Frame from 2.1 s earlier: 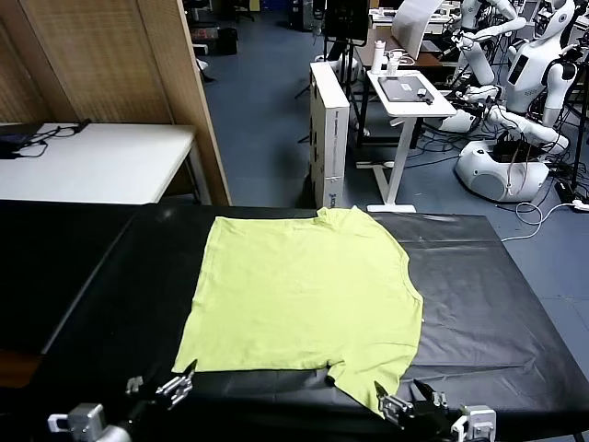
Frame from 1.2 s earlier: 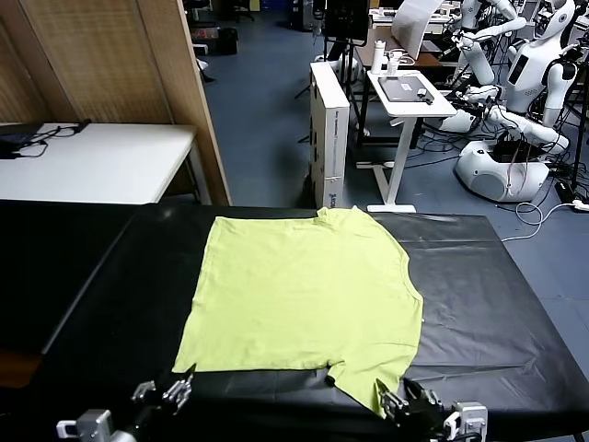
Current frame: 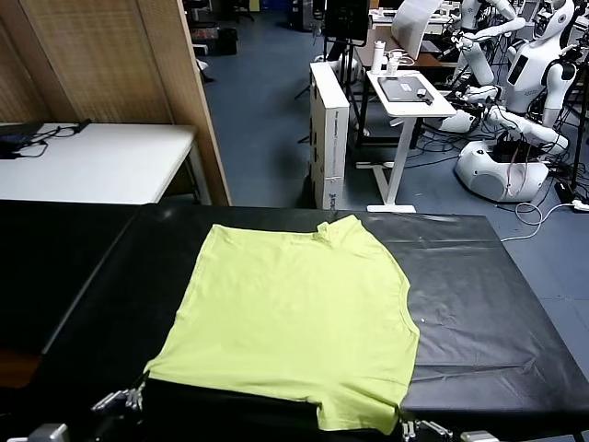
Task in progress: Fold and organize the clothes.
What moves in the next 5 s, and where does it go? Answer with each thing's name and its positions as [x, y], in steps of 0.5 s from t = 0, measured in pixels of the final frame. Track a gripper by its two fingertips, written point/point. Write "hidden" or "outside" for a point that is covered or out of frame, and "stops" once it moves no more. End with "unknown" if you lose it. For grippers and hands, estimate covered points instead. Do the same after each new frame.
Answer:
lime green T-shirt: [294, 315] [296, 308] [298, 290] [297, 286] [296, 283] [296, 283] [296, 283] [296, 283] [296, 283] [296, 283] [290, 293]
robot's left gripper: [148, 367]/[152, 367] [162, 335]/[165, 334] [164, 308]/[167, 308] [175, 291]/[178, 290] [176, 288]/[179, 288] [177, 290]/[180, 290] [158, 296]/[190, 295] [158, 309]/[192, 308] [162, 314]/[196, 313] [172, 314]/[188, 314] [163, 326]/[166, 326]
robot's right gripper: [398, 388]/[394, 388] [396, 339]/[392, 339] [400, 320]/[396, 320] [395, 299]/[392, 299] [393, 290]/[390, 290] [394, 288]/[382, 290] [416, 293]/[382, 301] [421, 326]/[387, 338] [415, 331]/[387, 341] [407, 331]/[404, 332] [407, 346]/[404, 347]

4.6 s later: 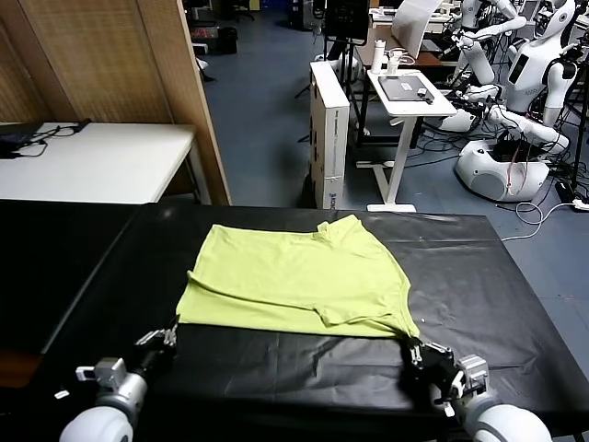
lime green T-shirt: [296, 283] [288, 296] [281, 307] [275, 315] stops
robot's left gripper: [175, 314]/[183, 314] [159, 330]/[162, 330] [143, 347]/[147, 347] [133, 357]/[137, 357] [100, 351]/[143, 351] [136, 294]/[173, 290] [168, 254]/[200, 253] [173, 244]/[204, 244] [172, 247]/[202, 247] [172, 250]/[202, 251] [178, 251]/[205, 252]
robot's right gripper: [409, 333]/[405, 334] [406, 348]/[403, 349] [404, 359]/[401, 360] [403, 371]/[390, 376] [420, 339]/[382, 352] [414, 271]/[380, 279] [386, 252]/[356, 258] [369, 246]/[341, 252] [367, 247]/[339, 253] [367, 251]/[340, 256] [361, 254]/[344, 257]

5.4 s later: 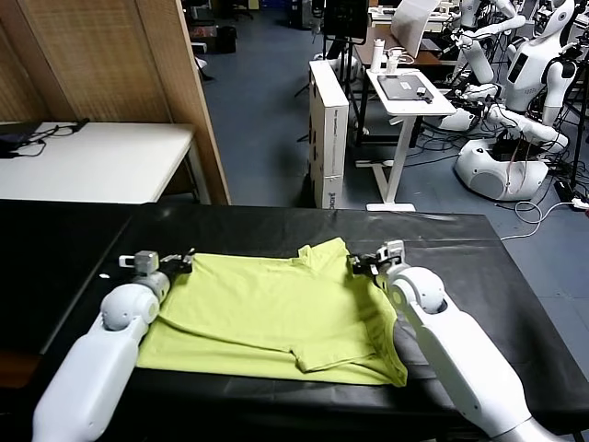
lime green T-shirt: [274, 318] [273, 315] [272, 317] [270, 323] [269, 332] stops
robot's left gripper: [188, 250]/[198, 251] [187, 249]/[192, 249] [173, 251]/[177, 251] [166, 269]/[171, 269] [162, 296]/[167, 296] [155, 304]/[160, 304] [152, 310]/[157, 310] [140, 320]/[158, 319] [125, 297]/[164, 295] [146, 286]/[181, 285] [145, 298]/[179, 295]
robot's right gripper: [352, 254]/[348, 255] [352, 241]/[350, 241] [362, 248]/[359, 248] [369, 278]/[366, 279] [372, 318]/[369, 319] [371, 330]/[368, 331] [371, 330]/[368, 332] [380, 323]/[363, 331] [390, 288]/[358, 297] [385, 284]/[354, 289] [386, 288]/[355, 292]

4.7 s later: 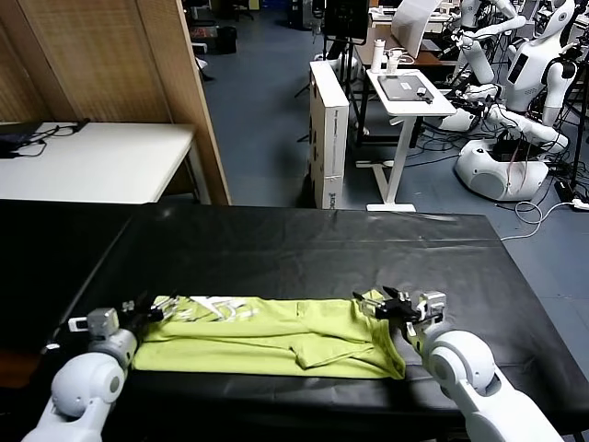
lime green T-shirt: [269, 336] [269, 336] [268, 335] [267, 334] [267, 334] [267, 334] [267, 334] [267, 334] [260, 334] [249, 333] [216, 329]
robot's left gripper: [146, 291]/[180, 289] [146, 299]/[180, 295] [158, 297]/[161, 296] [155, 294]/[159, 293] [126, 303]/[160, 299] [126, 325]/[154, 318] [142, 333]/[169, 325] [153, 335]/[180, 328] [154, 336]/[179, 329] [152, 326]/[156, 326] [104, 309]/[109, 309]
robot's right gripper: [386, 286]/[355, 291] [383, 289]/[357, 293] [374, 289]/[372, 289] [373, 286]/[366, 288] [397, 264]/[365, 272] [415, 268]/[382, 276] [414, 271]/[380, 280] [411, 270]/[377, 279] [407, 270]/[374, 279] [404, 272]/[371, 281] [401, 277]/[367, 286]

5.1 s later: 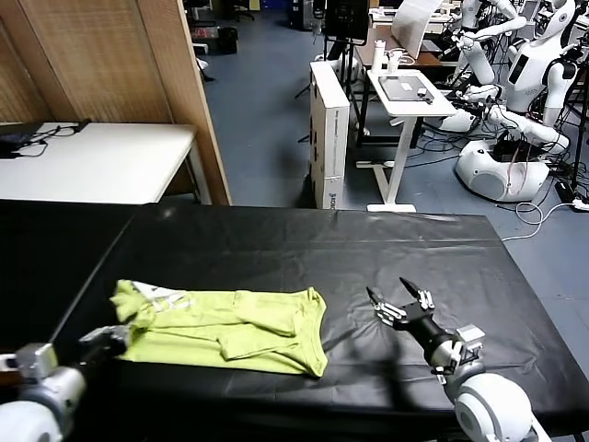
lime green T-shirt: [221, 329] [247, 329] [261, 329] stops
robot's left gripper: [118, 312]/[123, 312] [227, 313]/[231, 313] [278, 311]/[282, 311] [289, 317]/[294, 317] [294, 318]/[299, 318] [284, 315]/[318, 314] [223, 296]/[260, 296] [218, 302]/[255, 301] [215, 303]/[252, 301] [208, 298]/[244, 296] [194, 296]/[228, 290]
robot's right gripper: [404, 277]/[370, 286] [427, 299]/[391, 307] [426, 307]/[390, 315] [423, 308]/[387, 316] [419, 309]/[383, 318] [398, 311]/[364, 325] [338, 325]/[310, 357] [317, 345]/[297, 373] [312, 361]/[310, 364] [329, 348]/[316, 364] [366, 319]/[332, 346]

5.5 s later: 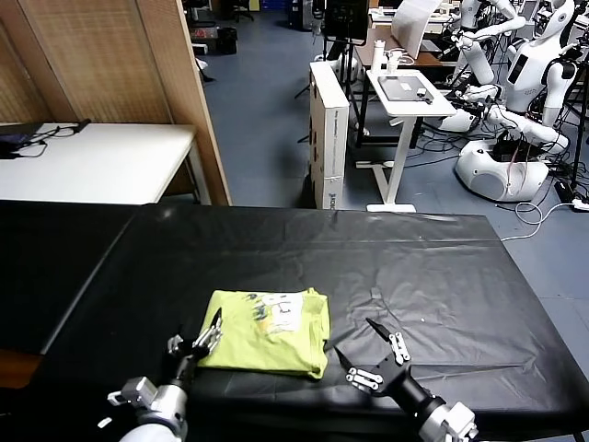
lime green T-shirt: [264, 331] [265, 331] [250, 329] [224, 326] [216, 325] [208, 324] [203, 324] [203, 324] [218, 323] [254, 320] [290, 317]
robot's left gripper: [191, 316]/[222, 308] [197, 321]/[226, 312] [212, 317]/[225, 313] [151, 296]/[156, 295] [139, 262]/[145, 263] [257, 319]/[262, 319] [258, 302]/[297, 313] [198, 285]/[235, 302] [148, 274]/[187, 290] [112, 274]/[154, 287] [98, 289]/[141, 293]
robot's right gripper: [370, 318]/[336, 344] [369, 318]/[335, 344] [368, 319]/[335, 345] [367, 320]/[333, 345] [368, 324]/[335, 348] [365, 327]/[331, 347] [341, 329]/[310, 340] [302, 331]/[270, 340] [277, 335]/[246, 342] [293, 329]/[290, 330] [350, 315]/[347, 315]

